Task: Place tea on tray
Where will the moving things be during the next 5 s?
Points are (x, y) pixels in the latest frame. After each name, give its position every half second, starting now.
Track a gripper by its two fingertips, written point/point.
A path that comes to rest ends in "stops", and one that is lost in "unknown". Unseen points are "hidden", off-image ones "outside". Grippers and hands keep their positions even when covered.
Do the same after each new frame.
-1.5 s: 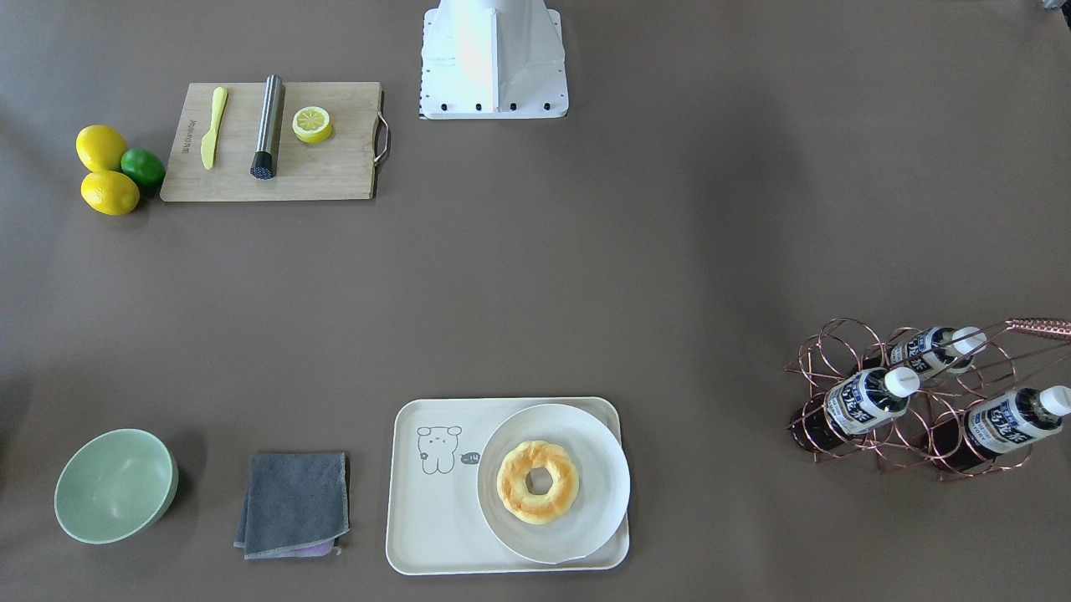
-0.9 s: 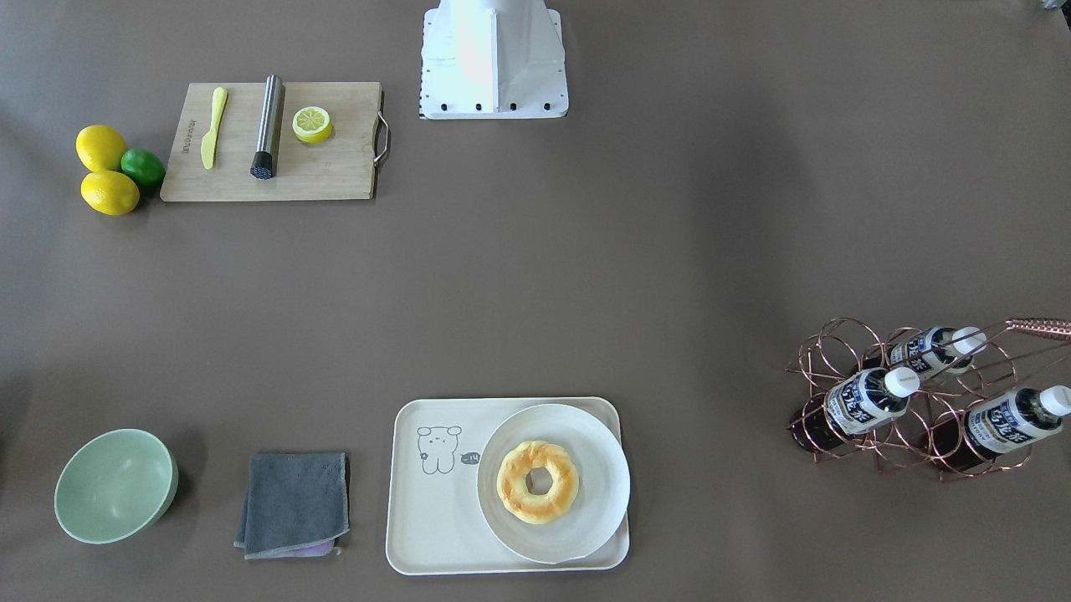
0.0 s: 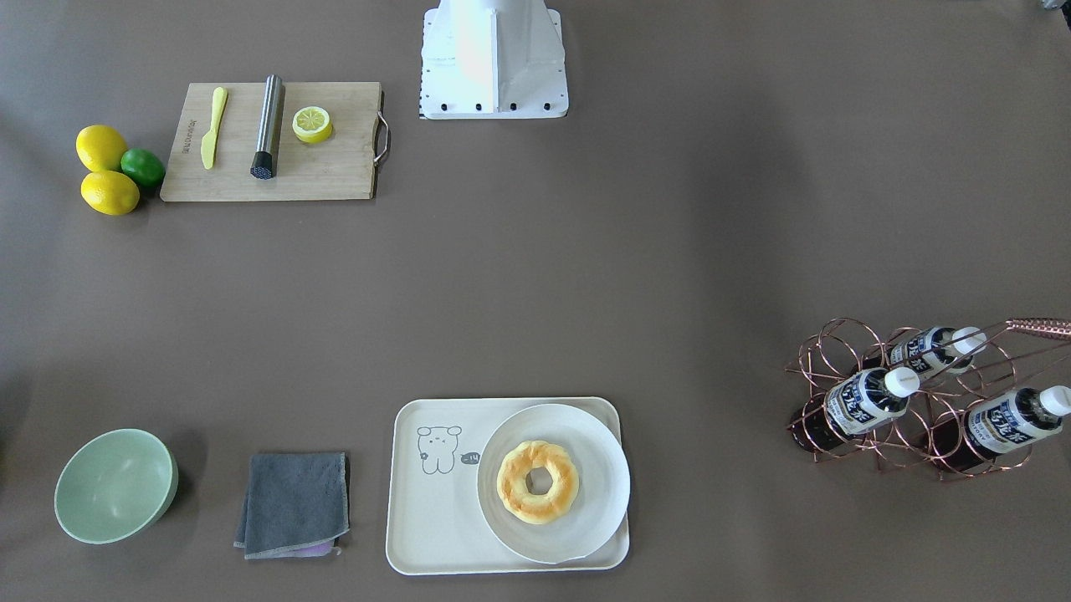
robot's left gripper: outside outside outside outside outside outside outside/(1062, 213) outside/(1008, 255) (1018, 299)/(944, 285) (1004, 333)/(933, 318) (999, 347)/(932, 331)

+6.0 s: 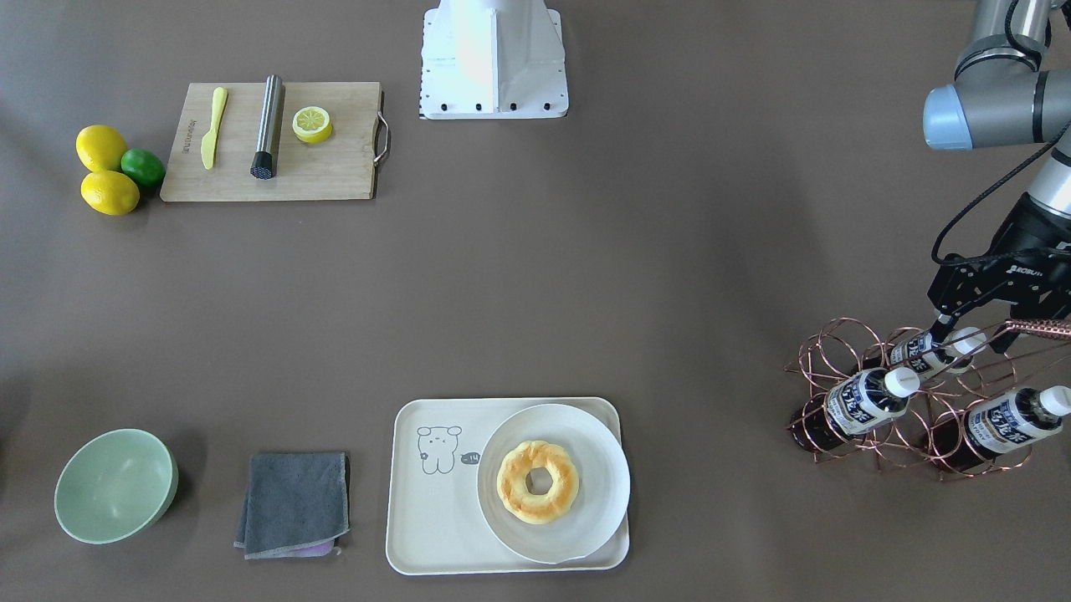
tea bottle with white cap: (915, 356) (924, 352) (944, 343) (963, 333) (941, 295) (906, 248) (816, 224) (692, 213) (569, 203) (521, 202) (509, 207)
robot's left gripper: (991, 352)/(934, 340) (980, 352)/(941, 344) (975, 351)/(948, 346) (1026, 325)/(997, 319) outside/(1055, 261) (1026, 207)/(998, 199) (879, 177)/(853, 169) (713, 165)/(686, 159) (565, 156)/(539, 154) (527, 169)/(501, 167) (512, 173)/(487, 172)

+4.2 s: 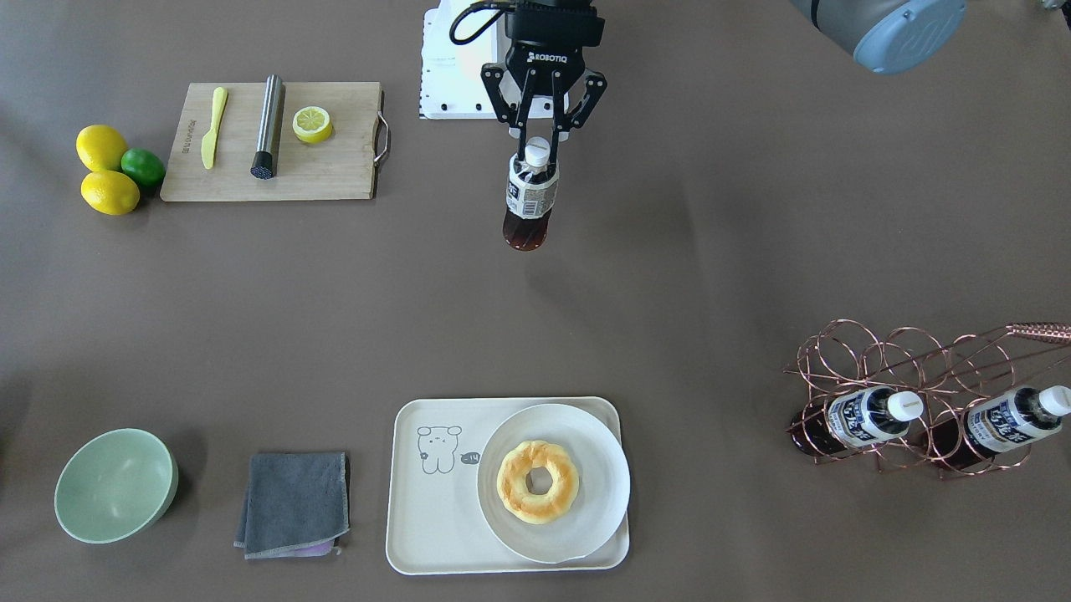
tea bottle with white cap: (529, 199) (517, 204) (505, 209) (501, 213) stops
robot's left gripper: (545, 160)/(519, 158) (520, 172)/(494, 170) (509, 174)/(484, 173) (510, 180)/(486, 179) (507, 186)/(482, 185) (507, 188)/(483, 186) (512, 187)/(482, 185) (520, 178)/(472, 174) (592, 175)/(529, 170) (757, 189)/(685, 181) (947, 206)/(864, 196)
robot's right gripper: outside outside outside outside outside outside outside outside outside outside (61, 182)/outside

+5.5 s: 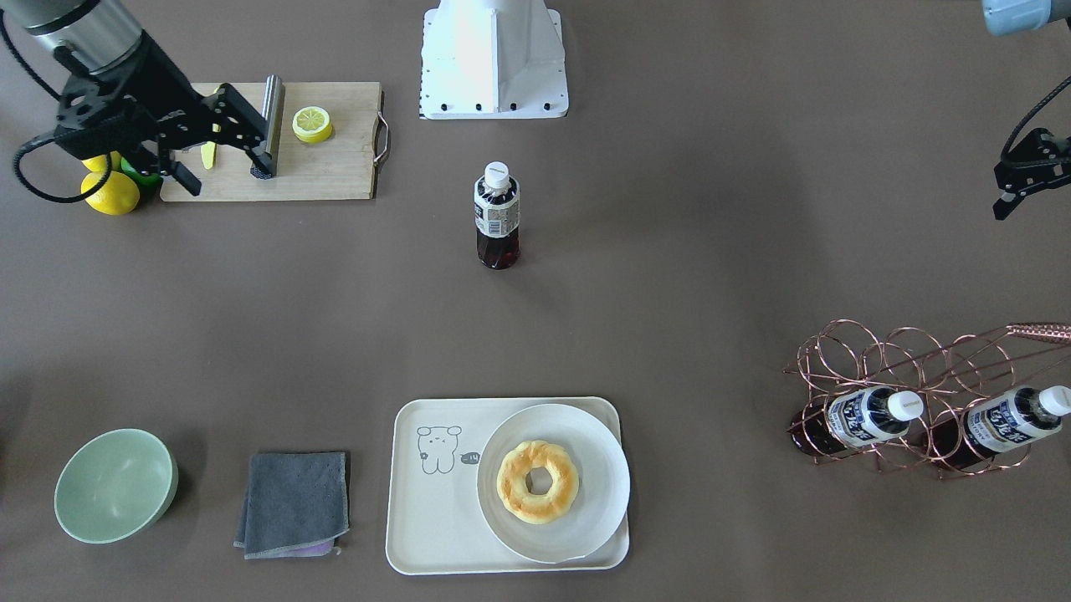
tea bottle with white cap: (497, 219) (497, 219) (497, 219) (497, 219) (497, 219) (496, 221) (490, 231) (483, 242) (457, 323) (431, 403) (414, 457)
robot's left gripper: outside/(997, 215) outside/(1016, 237) outside/(1016, 232) outside/(1017, 211) outside/(1024, 204) outside/(1026, 204) outside/(1026, 205) outside/(1025, 203) outside/(1034, 198) outside/(1049, 180) outside/(1055, 165)
robot's right gripper: (259, 173)/(192, 193) (449, 124)/(379, 133) (517, 132)/(450, 136) (513, 153)/(449, 157) (518, 175)/(459, 180) (516, 177)/(467, 181) (508, 177)/(484, 180) (489, 196)/(463, 198) (433, 283)/(403, 283) (410, 396)/(379, 395) (409, 439)/(377, 437)

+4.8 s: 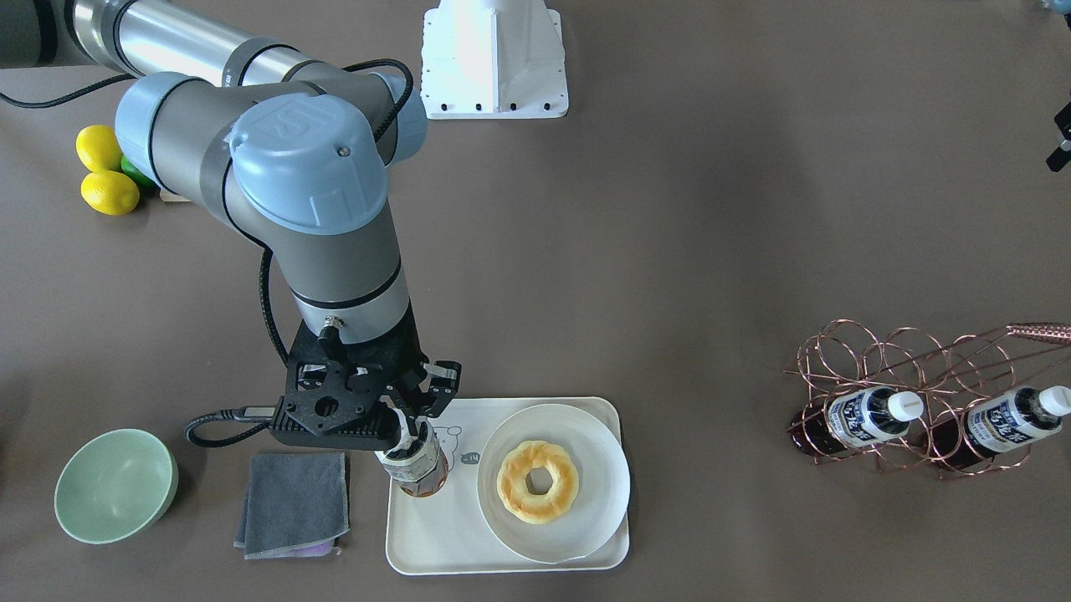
robot's left gripper: outside/(1054, 169) outside/(1054, 159) outside/(1054, 159) outside/(1054, 162) outside/(1055, 162) outside/(1055, 162) outside/(1057, 167) outside/(1067, 183) outside outside outside
robot's right gripper: (406, 432)/(375, 431) (412, 446)/(381, 444) (411, 446)/(380, 444) (410, 446)/(380, 445) (418, 446)/(388, 445) (441, 442)/(372, 440) (341, 378)/(255, 378) (73, 319)/outside outside outside outside

